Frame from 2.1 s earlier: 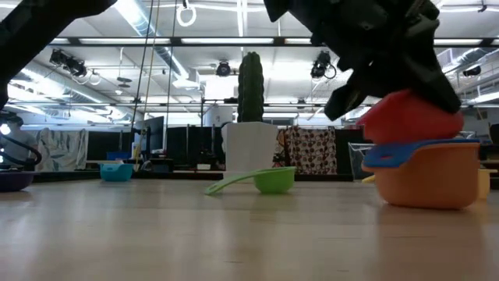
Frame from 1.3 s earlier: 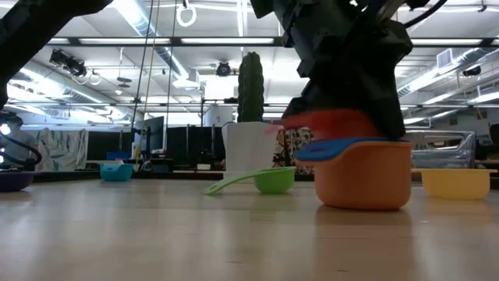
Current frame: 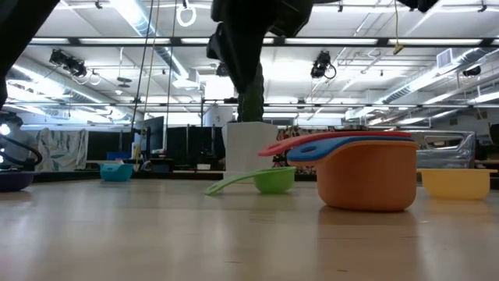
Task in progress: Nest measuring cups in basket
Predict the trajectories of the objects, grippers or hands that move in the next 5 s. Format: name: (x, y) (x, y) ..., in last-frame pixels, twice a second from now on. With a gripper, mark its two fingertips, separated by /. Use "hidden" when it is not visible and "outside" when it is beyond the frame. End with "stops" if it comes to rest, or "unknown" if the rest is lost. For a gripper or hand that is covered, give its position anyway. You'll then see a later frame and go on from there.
orange measuring cup: (362, 174) (362, 174) (374, 176) (381, 176) (386, 175) (386, 175) (393, 175) (399, 174) (351, 173) (339, 173) (327, 173)
blue measuring cup: (360, 165) (360, 165) (375, 165) (383, 165) (388, 165) (388, 165) (395, 164) (401, 163) (353, 164) (341, 164) (330, 164)
red measuring cup: (356, 155) (356, 155) (369, 154) (378, 154) (385, 154) (385, 154) (393, 153) (404, 152) (356, 155) (343, 155) (331, 156)
robot's left gripper: (240, 92)/(246, 85) (261, 138)/(265, 136) (293, 164)/(302, 155) (273, 156)/(281, 146) (290, 153)/(297, 148) (283, 170)/(287, 165) (303, 181)/(308, 171) (348, 152)/(358, 131) (295, 186)/(304, 176) (261, 175)/(268, 168) (292, 153)/(305, 141)
robot's right gripper: (427, 9)/(427, 10) (446, 7)/(446, 7) outside (459, 4)/(458, 4) (458, 51)/(458, 51) (462, 92)/(462, 92) (482, 175)/(482, 175) (457, 184)/(457, 184) (387, 178)/(387, 178) (367, 141)/(367, 141) (390, 154)/(390, 154)

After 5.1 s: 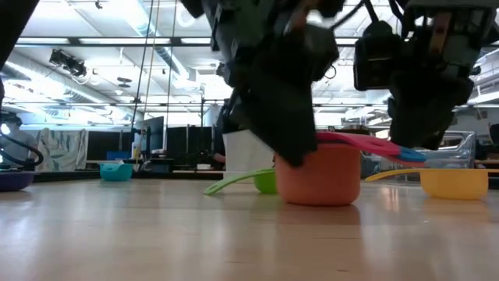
orange measuring cup: (325, 173) (335, 173) stops
blue measuring cup: (327, 164) (337, 165) stops
red measuring cup: (329, 156) (339, 157) (343, 158) stops
robot's left gripper: (298, 165)/(311, 153) (354, 162)/(372, 146) (311, 149)/(326, 133) (259, 80)/(268, 68) (238, 43)/(246, 31) (238, 40)/(245, 28) (236, 43)/(243, 32) (200, 80)/(208, 78) (168, 97)/(177, 98) (140, 125)/(149, 128) (129, 154)/(139, 156)
robot's right gripper: (390, 152)/(390, 152) (388, 156)/(388, 156) (416, 144)/(416, 144) (401, 40)/(401, 40) (414, 20)/(414, 20) (425, 20)/(425, 21) outside outside outside outside outside

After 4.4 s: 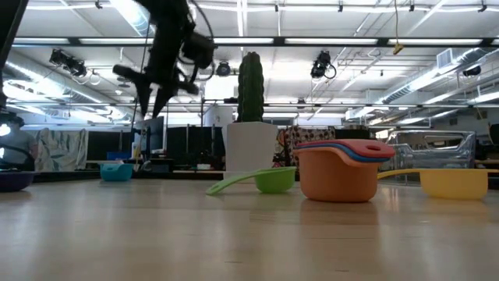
teal measuring cup: (116, 172) (120, 172) (123, 172) (127, 172) (129, 172) (131, 172) (131, 166) (130, 158) (173, 99) (232, 34) (313, 52)
robot's left gripper: (145, 116)/(154, 119) (128, 150)/(137, 152) (121, 162)/(130, 163) (127, 171)/(136, 171) (144, 162)/(153, 162) (142, 166)/(152, 167) (143, 180)/(151, 180) (143, 173)/(144, 173) (189, 116)/(191, 116) (258, 27)/(260, 26) (352, 48)/(354, 46)

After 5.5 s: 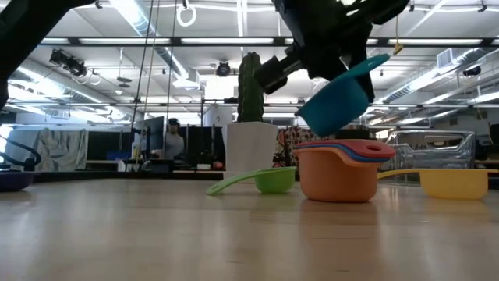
orange measuring cup: (338, 173) (329, 173) (302, 173) (306, 173) (314, 173) stops
blue measuring cup: (341, 165) (331, 165) (304, 165) (308, 165) (316, 165) stops
red measuring cup: (343, 158) (334, 158) (306, 158) (310, 158) (318, 158) stops
teal measuring cup: (336, 102) (320, 119) (299, 119) (313, 137) (310, 144) (310, 144) (311, 145) (313, 149) stops
robot's left gripper: (368, 105)/(371, 104) (351, 125)/(353, 124) (330, 133)/(333, 131) (329, 132)/(340, 128) (331, 102)/(342, 97) (311, 71)/(322, 65) (308, 124)/(318, 120) (316, 114)/(327, 110) (280, 11)/(296, 2) (308, 109)/(328, 100) (307, 142)/(326, 134)
robot's right gripper: outside outside outside outside outside outside outside outside (427, 1)/(426, 2) (405, 93)/(405, 93) (412, 121)/(411, 122)

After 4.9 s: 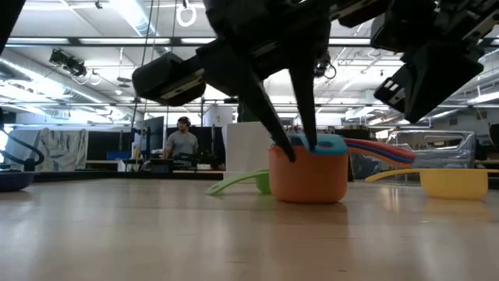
yellow measuring cup: (449, 183) (449, 183) (449, 183) (449, 183) (449, 183) (449, 183) (449, 183) (449, 183) (453, 181) (457, 180) (464, 179)
robot's left gripper: (295, 155)/(314, 148) (243, 144)/(262, 140) (275, 151)/(292, 147) (314, 144)/(329, 139) (289, 96)/(306, 89) (153, 43)/(170, 39) (203, 27)/(219, 18) (198, 30)/(213, 22) (201, 32)/(215, 23) (202, 32)/(216, 24) (203, 35)/(216, 27)
robot's right gripper: (412, 119)/(411, 119) (420, 145)/(420, 145) (406, 163)/(405, 163) (413, 188)/(412, 189) (422, 191)/(421, 191) (371, 45)/(370, 45) (419, 47)/(411, 52) (465, 91)/(447, 98) (404, 127)/(397, 130) (380, 184)/(381, 183) (390, 189)/(390, 189)

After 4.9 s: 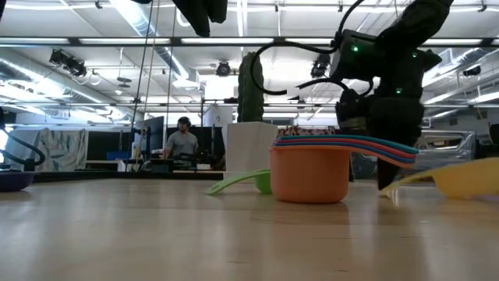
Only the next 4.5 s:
yellow measuring cup: (460, 179) (479, 181) (494, 183) (494, 183) (494, 183) (493, 183) (492, 182) (477, 155) (418, 64) (355, 54)
robot's left gripper: (204, 34)/(218, 26) (201, 36)/(214, 27) (201, 35)/(214, 27) (201, 36)/(214, 28) (154, 51)/(164, 47) (103, 45)/(109, 44) (104, 45)/(110, 43) (102, 44)/(108, 42) (95, 35)/(101, 32) (80, 18)/(87, 15)
robot's right gripper: (381, 188)/(381, 189) (441, 190)/(440, 190) outside outside outside outside outside (478, 187)/(477, 187) (392, 76)/(392, 78) (316, 81)/(316, 82)

